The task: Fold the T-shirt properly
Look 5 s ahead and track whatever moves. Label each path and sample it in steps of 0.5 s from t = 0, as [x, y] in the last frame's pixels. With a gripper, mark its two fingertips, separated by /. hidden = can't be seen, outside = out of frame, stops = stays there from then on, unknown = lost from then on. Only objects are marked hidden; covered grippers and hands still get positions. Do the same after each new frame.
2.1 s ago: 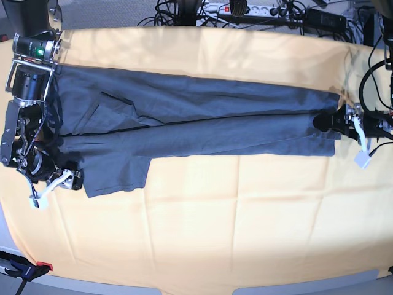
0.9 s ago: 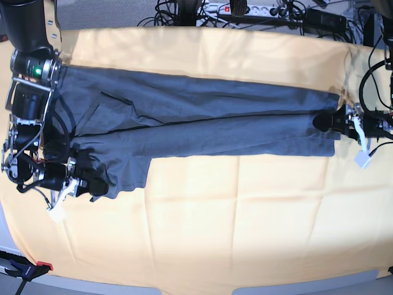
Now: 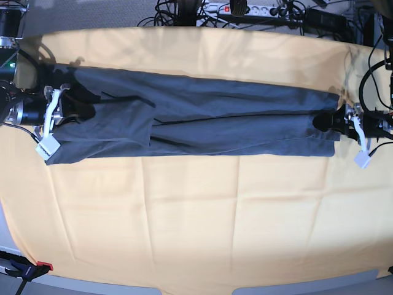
dark blue T-shirt: [183, 116] [183, 117] [183, 117] [183, 117] [183, 117] [183, 118] [184, 118] [191, 118] [206, 118] [200, 118] [187, 117]
robot's left gripper: [325, 130]/[315, 125] [326, 130]/[315, 125] [326, 131]/[316, 126] [345, 149]/[335, 145] [362, 144]/[351, 142] [333, 141]/[321, 144] [313, 136]/[304, 138] [322, 125]/[320, 125] [341, 126]/[340, 126] [341, 140]/[341, 140] [286, 143]/[286, 143]
robot's right gripper: [94, 117]/[94, 118] [85, 102]/[84, 103] [79, 114]/[70, 127] [82, 145]/[81, 146] [95, 112]/[95, 112] [95, 110]/[94, 110] [94, 114]/[93, 115] [96, 129]/[95, 129] [101, 136]/[89, 142] [101, 141]/[89, 146] [113, 141]/[101, 146]

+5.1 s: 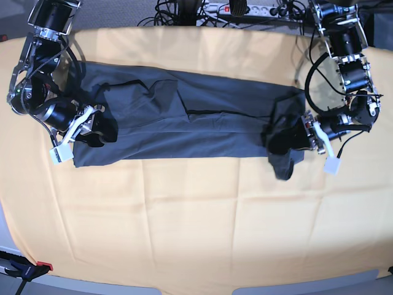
dark blue T-shirt: [183, 117] [178, 117] [178, 117] [178, 117] [176, 117] [177, 117] [177, 117] [144, 117] [99, 131] [120, 132] [132, 132]
robot's left gripper: [272, 152]/[271, 152] [250, 140]/[247, 137] [243, 144]/[235, 136] [262, 141]/[258, 139] [268, 136]/[268, 136] [268, 135]/[268, 135] [268, 134]/[267, 134] [269, 144]/[269, 143] [277, 141]/[277, 141] stops
robot's right gripper: [117, 141]/[105, 146] [117, 141]/[106, 146] [117, 141]/[106, 146] [118, 147]/[106, 152] [89, 159]/[76, 160] [80, 129]/[66, 125] [118, 119]/[110, 120] [72, 129]/[70, 130] [32, 159]/[30, 159] [97, 164]/[96, 165] [159, 143]/[158, 144]

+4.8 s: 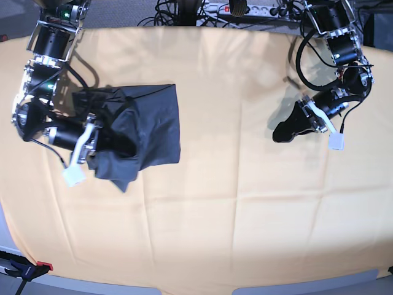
dark blue T-shirt: [131, 132] [135, 132] [149, 133] [160, 127] [161, 119] [160, 119] [157, 124] [152, 136] [163, 131] stops
robot's left gripper: [277, 140]/[277, 140] [277, 140]/[277, 140] [277, 140]/[277, 140] [277, 140]/[277, 140] [271, 141]/[271, 141] [191, 93]/[191, 93] [167, 79]/[167, 79] [176, 136]/[176, 135] [211, 197]/[211, 197] [211, 194]/[211, 194] [190, 193]/[189, 193]
robot's right gripper: [131, 157]/[130, 158] [174, 131]/[164, 147] [198, 129]/[188, 151] [215, 142]/[207, 169] [149, 165]/[148, 166] [139, 178]/[138, 179] [132, 165]/[131, 165] [129, 141]/[129, 141] [136, 97]/[135, 98] [93, 121]/[92, 121] [148, 101]/[147, 102]

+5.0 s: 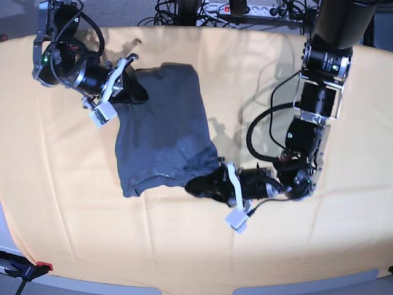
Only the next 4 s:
dark blue T-shirt: [162, 131] [160, 132] [154, 131] stops
robot's left gripper: [190, 193]/[189, 193] [196, 161]/[196, 161] [199, 167]/[198, 167] [192, 197]/[192, 197] [219, 169]/[219, 169] [267, 80]/[267, 80] outside outside outside
robot's right gripper: [148, 101]/[147, 102] [130, 93]/[129, 93] [95, 88]/[94, 88] [118, 128]/[117, 128] [70, 131]/[69, 132] [29, 57]/[28, 57] outside outside outside

